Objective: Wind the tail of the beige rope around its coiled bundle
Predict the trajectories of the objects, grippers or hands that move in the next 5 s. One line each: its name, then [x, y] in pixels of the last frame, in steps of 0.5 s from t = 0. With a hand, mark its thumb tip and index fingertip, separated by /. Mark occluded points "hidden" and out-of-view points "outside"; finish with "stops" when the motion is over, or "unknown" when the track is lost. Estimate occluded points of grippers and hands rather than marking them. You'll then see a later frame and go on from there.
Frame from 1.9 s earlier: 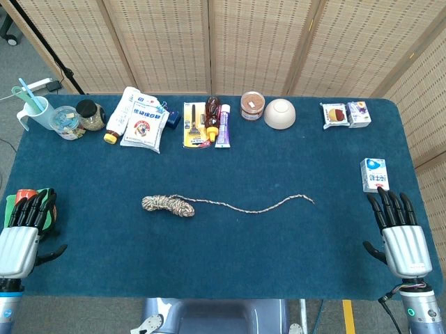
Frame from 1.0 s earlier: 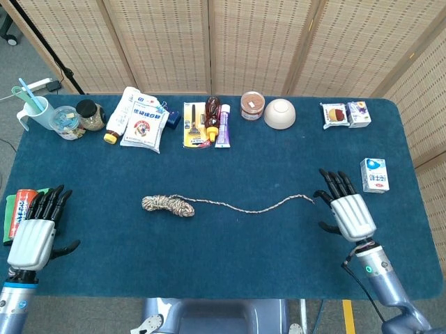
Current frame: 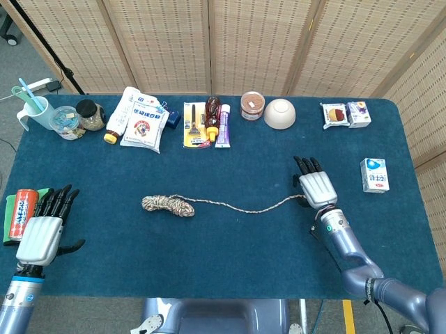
left robot hand: [85, 241]/[79, 190] [85, 241]/[79, 191] [86, 241]/[81, 191] [86, 241]/[81, 191] [86, 242]/[82, 192] [87, 243]/[83, 193] [93, 238]/[95, 189] [123, 228]/[136, 182] [153, 216]/[171, 179] [164, 211]/[181, 182] [168, 210]/[180, 191]
right robot hand: [297, 199]/[294, 186] [296, 198]/[294, 189] [296, 198]/[295, 191] [295, 198]/[293, 192] [294, 198]/[293, 193] [294, 199]/[293, 194] [298, 198]/[297, 193] [307, 199]/[305, 194] [315, 200]/[313, 194] [318, 199]/[317, 193] [319, 198]/[317, 193]

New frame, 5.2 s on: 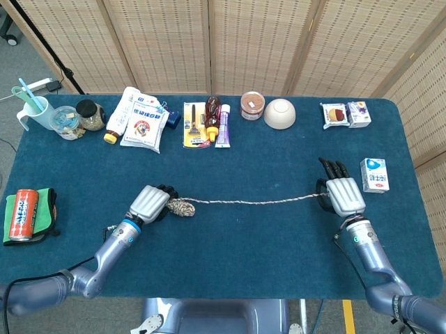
beige coiled rope: [192, 205] [194, 200] [203, 188] [222, 183] [231, 189] [237, 195] [239, 199] [241, 202] [240, 205] [239, 209] [238, 213]
left robot hand: [169, 209]/[178, 196] [169, 205]/[179, 191] [179, 190]/[188, 175] [202, 180]/[211, 166] [217, 185]/[226, 171] [226, 192]/[235, 177] [233, 200]/[241, 185] [235, 206]/[244, 191] [233, 211]/[243, 198] [230, 216]/[241, 203] [227, 219]/[241, 206]
right robot hand: [319, 198]/[318, 193] [318, 200]/[316, 194] [309, 209]/[308, 204] [295, 225]/[293, 220] [269, 230]/[267, 224] [246, 217]/[243, 211] [234, 192]/[230, 185] [232, 170]/[229, 163] [235, 149]/[234, 143] [245, 139]/[247, 132] [257, 140]/[258, 134]

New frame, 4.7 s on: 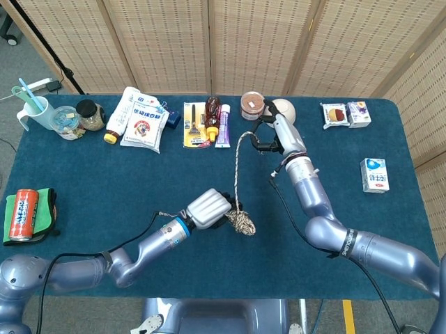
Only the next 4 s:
beige coiled rope: [238, 212] [238, 214] [245, 204] [252, 188] [249, 172] [248, 164] [249, 162] [250, 163] [249, 166]
left robot hand: [229, 218]/[241, 205] [226, 220]/[240, 207] [233, 208]/[247, 193] [241, 190]/[254, 174] [236, 172]/[248, 157] [233, 165]/[244, 149] [233, 164]/[243, 148] [234, 165]/[244, 149] [233, 168]/[243, 151]
right robot hand: [252, 137]/[253, 131] [260, 143]/[261, 136] [269, 158]/[270, 152] [267, 182]/[267, 175] [269, 199]/[269, 192] [282, 200]/[283, 193] [292, 197]/[293, 191] stops

